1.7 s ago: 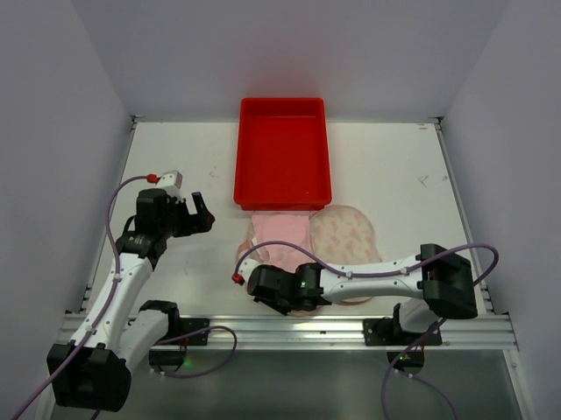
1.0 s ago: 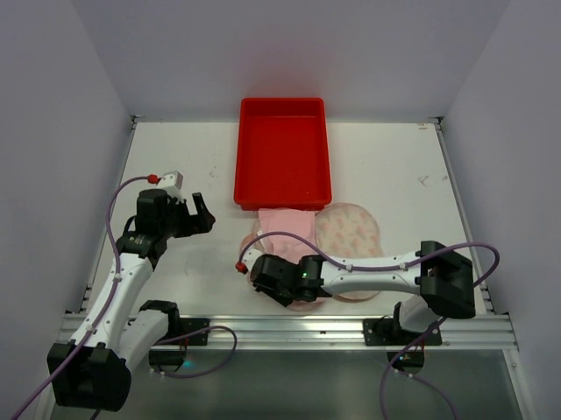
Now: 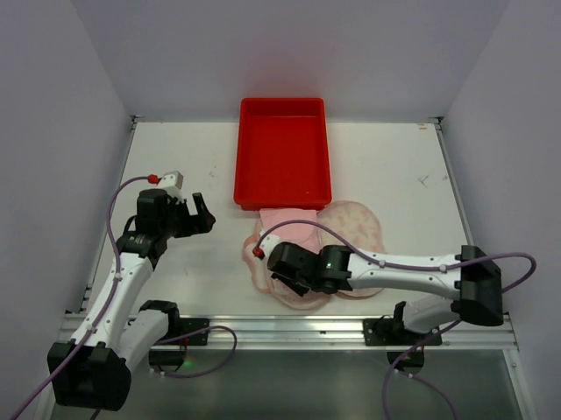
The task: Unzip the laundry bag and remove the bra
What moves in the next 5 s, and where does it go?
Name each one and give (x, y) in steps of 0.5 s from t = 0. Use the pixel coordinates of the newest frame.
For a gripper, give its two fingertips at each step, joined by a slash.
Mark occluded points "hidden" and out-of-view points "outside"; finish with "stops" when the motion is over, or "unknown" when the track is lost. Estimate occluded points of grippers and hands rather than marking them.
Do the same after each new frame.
pink bra: (291, 249) (293, 205) (293, 159) (292, 110) (281, 143) (278, 156) stops
white bra: hidden (296, 255) (296, 255) (296, 255) (296, 255) (296, 255) (296, 255) (294, 256) (295, 253) (296, 252) (302, 237)
robot's right gripper: (293, 280)/(293, 280) (312, 176)/(312, 176) (301, 63)/(301, 63) (298, 64)/(298, 64) (277, 137)/(277, 137) (276, 160)/(289, 134) (287, 274)/(300, 248) (289, 305)/(299, 280) (290, 292)/(291, 291) (290, 260)/(290, 260) (321, 157)/(321, 157)

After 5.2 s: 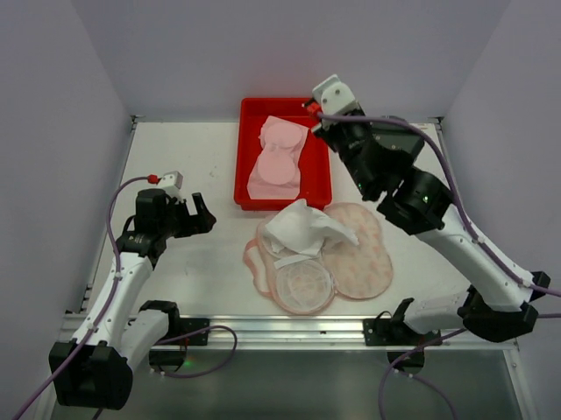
white bra: (305, 229) (313, 218) (314, 217) (315, 216) (315, 216) (316, 217) (316, 206) (314, 147) (305, 146) (298, 130) (289, 143)
robot's right gripper: (331, 102)/(331, 102) (315, 172)/(338, 157) (353, 174)/(376, 176) (339, 178)/(352, 176) (333, 187)/(343, 187) (337, 193)/(337, 193) (325, 182)/(325, 182) (326, 123)/(326, 123) (312, 118)/(312, 118) (302, 97)/(302, 97) (274, 136)/(279, 126)

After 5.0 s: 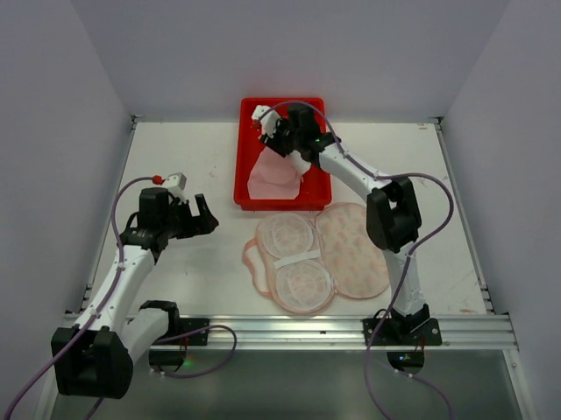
white bra: (288, 144) (284, 157) stops
peach floral mesh laundry bag: (318, 257) (318, 257) (318, 257) (273, 275) (273, 275) (273, 274) (293, 267) (313, 260) (311, 261) (304, 265) (302, 267)
robot's right gripper: (272, 143)/(277, 131) (299, 151)/(322, 135) (304, 261)/(325, 256) (251, 296)/(270, 281) (312, 264)/(341, 269) (331, 282)/(350, 289) (335, 283)/(335, 283) (362, 243)/(362, 243) (315, 234)/(315, 234) (282, 269)/(283, 269) (260, 247)/(285, 238)

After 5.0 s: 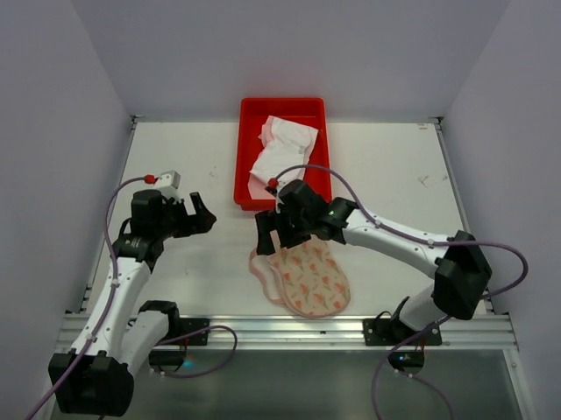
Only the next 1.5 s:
robot's left gripper: (188, 222)/(214, 218) (172, 198)/(201, 193) (121, 192)/(159, 185) (100, 206)/(141, 197)
robot's right gripper: (259, 251)/(283, 242) (376, 167)/(405, 178) (455, 201)/(491, 215) (444, 218)/(483, 225)

